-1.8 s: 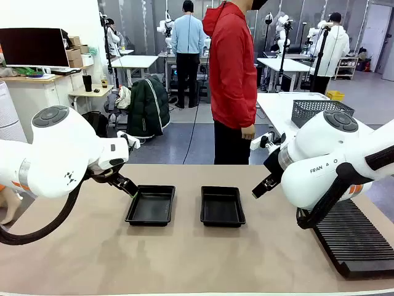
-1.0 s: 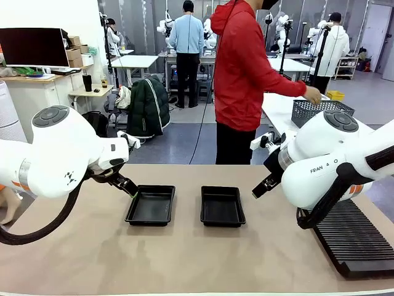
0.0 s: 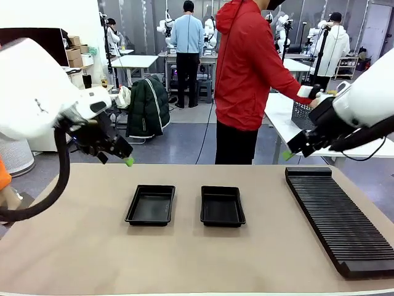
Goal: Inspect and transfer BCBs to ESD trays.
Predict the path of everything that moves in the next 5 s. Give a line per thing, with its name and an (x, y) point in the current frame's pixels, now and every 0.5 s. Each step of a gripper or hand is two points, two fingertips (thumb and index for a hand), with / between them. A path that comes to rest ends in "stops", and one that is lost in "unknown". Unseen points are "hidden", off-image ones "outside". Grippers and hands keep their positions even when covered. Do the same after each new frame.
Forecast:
green circuit board: hidden (304, 64) (304, 66) (303, 70) (303, 73) (299, 75) (299, 76) (300, 76) (300, 76) (300, 76) (304, 73)
hand on the left: (319, 104)/(320, 108) (313, 74)/(316, 78) (307, 63)/(311, 68) (302, 70)/(306, 74) (293, 78)/(296, 82) (292, 77)/(295, 81) (299, 74)/(302, 77) (301, 73)/(305, 76) (301, 73)/(304, 76) (300, 75)/(303, 80) (302, 70)/(305, 79)
hand on the right: outside (290, 62)/(297, 60) (291, 63)/(298, 62) (295, 68)/(306, 64) (297, 74)/(311, 66) (297, 74)/(306, 72) (295, 72)/(301, 73) (293, 70)/(298, 72) (293, 70)/(297, 72) (291, 69)/(296, 71) (286, 72)/(291, 72)
robot's left gripper: (130, 163)/(107, 161) (110, 152)/(85, 157) (95, 139)/(69, 149) (84, 117)/(56, 130) (77, 104)/(48, 117) (75, 100)/(46, 112) (75, 100)/(46, 112) (76, 98)/(46, 110) stops
robot's right gripper: (305, 154)/(286, 156) (334, 151)/(317, 143) (365, 150)/(350, 135) (386, 136)/(370, 120) outside/(389, 99) outside stops

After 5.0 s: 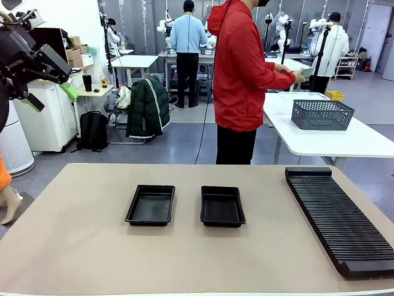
green circuit board: (304, 73) (304, 72) (304, 72) (301, 71) (285, 80) (263, 109) (319, 138) (332, 187) (332, 190) (332, 192) (332, 193)
hand on the left: (302, 70)/(305, 79) (305, 73)/(305, 79) (306, 74)/(305, 78) (301, 70)/(302, 77) (284, 74)/(286, 84) (259, 101)/(257, 114) (218, 136)/(219, 144) (211, 145)/(212, 152) (208, 146)/(210, 152) (206, 147)/(207, 152) (205, 148)/(207, 153)
hand on the right: (286, 72)/(291, 72) outside outside outside (282, 73)/(287, 73) (268, 102)/(272, 105) (324, 128)/(329, 132) (334, 177)/(339, 181) (309, 159)/(312, 163) (283, 140)/(285, 145) (273, 132)/(274, 137)

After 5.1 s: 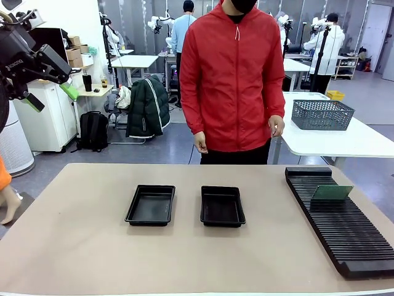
green circuit board: hidden hidden hidden hidden hidden hidden hidden hidden (324, 91) (310, 64) (308, 65)
hand on the left: (205, 149)/(207, 153) (220, 152)/(219, 156) (243, 148)/(240, 152) (275, 121)/(274, 125) (307, 101)/(306, 106) (325, 98)/(324, 103) (324, 104)/(324, 109) (325, 106)/(326, 111) (329, 86)/(328, 92) (317, 61)/(319, 67) (312, 62)/(315, 67)
hand on the right: (273, 131)/(275, 136) (267, 128)/(267, 133) outside outside outside outside outside outside outside (290, 63)/(295, 61) (292, 63)/(298, 61)
robot's right gripper: outside outside outside/(381, 121) (370, 141)/(372, 158) (355, 161)/(365, 180) (346, 174)/(356, 193) (331, 178)/(342, 197) (330, 178)/(341, 196) (330, 178)/(341, 196) (331, 182)/(339, 197) (330, 184)/(337, 195)

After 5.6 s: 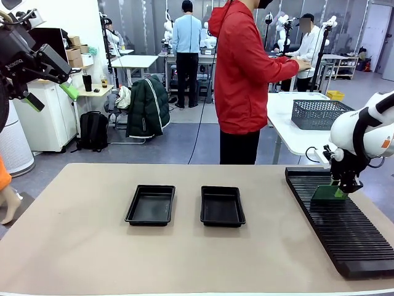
green circuit board: (332, 193) (332, 193) (332, 192) (333, 187) (350, 161) (369, 139) (381, 120) (382, 118) (382, 118) (382, 118) (361, 124)
hand on the left: (307, 63)/(311, 67) (306, 68)/(308, 72) (299, 72)/(301, 75) (300, 72)/(303, 76) (303, 72)/(307, 76) (304, 70)/(307, 74) (305, 70)/(308, 73) (305, 70)/(308, 74) (306, 71)/(309, 75) (305, 72)/(308, 78) (310, 71)/(309, 78)
hand on the right: (295, 62)/(302, 60) (297, 65)/(309, 65) (296, 67)/(310, 64) (297, 68)/(310, 68) (297, 69)/(304, 68) (294, 68)/(300, 68) (293, 67)/(298, 68) (293, 68)/(298, 68) (293, 67)/(298, 67) (293, 67)/(299, 67) (290, 70)/(296, 70)
robot's right gripper: (333, 189)/(337, 195) (335, 192)/(336, 194) (336, 192)/(336, 193) (338, 186)/(338, 187) (355, 161)/(356, 161) (377, 138)/(378, 138) (392, 117)/(392, 118) (391, 118)/(392, 118) (391, 118)/(391, 118) (392, 119)/(392, 119) (376, 125)/(376, 126)

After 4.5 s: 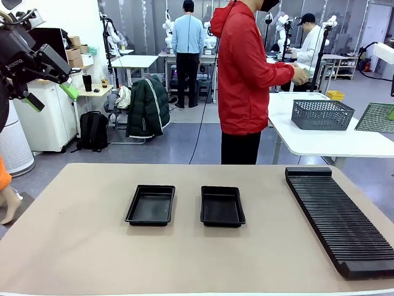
green circuit board: (382, 118) (361, 124) (315, 142) (258, 168) (203, 177) (182, 182) (162, 187) (149, 197) (146, 202) (146, 205) (147, 206)
hand on the left: (305, 72)/(308, 78) (310, 71)/(309, 78) (313, 74)/(310, 80) (312, 73)/(310, 79) outside outside (298, 73)/(300, 77) (295, 75)/(297, 78) outside outside outside
hand on the right: (293, 67)/(299, 67) (290, 70)/(296, 70) (288, 73)/(294, 73) (286, 73)/(292, 73) (284, 72)/(290, 71) outside outside outside outside outside outside
robot's right gripper: (392, 119)/(392, 119) (376, 125)/(376, 126) (319, 144)/(318, 143) (259, 169)/(258, 169) (205, 178)/(205, 177) (173, 182)/(172, 182) (157, 187)/(157, 186) (150, 196)/(149, 195) (148, 200)/(148, 199) stops

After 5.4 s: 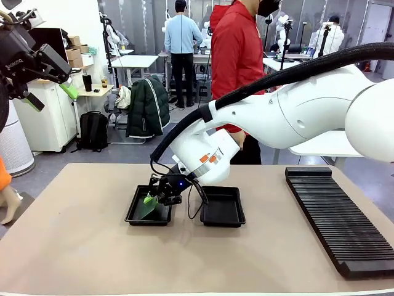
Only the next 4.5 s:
hand on the left: (244, 144)/(241, 150) (240, 145)/(238, 149) outside (323, 109)/(325, 113) (325, 110)/(328, 113) (326, 110)/(329, 113) outside outside outside outside
robot's left gripper: (74, 97)/(44, 108) (74, 97)/(44, 108) (74, 97)/(44, 108) (74, 97)/(44, 108) (74, 97)/(44, 108) (74, 97)/(44, 108) (74, 97)/(44, 108) (77, 99)/(46, 110) (94, 115)/(64, 121) (120, 138)/(91, 140)
robot's right gripper: (150, 205)/(144, 200) (160, 203)/(143, 194) (178, 189)/(153, 184) (185, 182)/(158, 179) (185, 182)/(157, 179) (185, 182)/(157, 179) (185, 182)/(157, 179) (185, 181)/(157, 178) (191, 176)/(164, 168) (200, 175)/(175, 162)

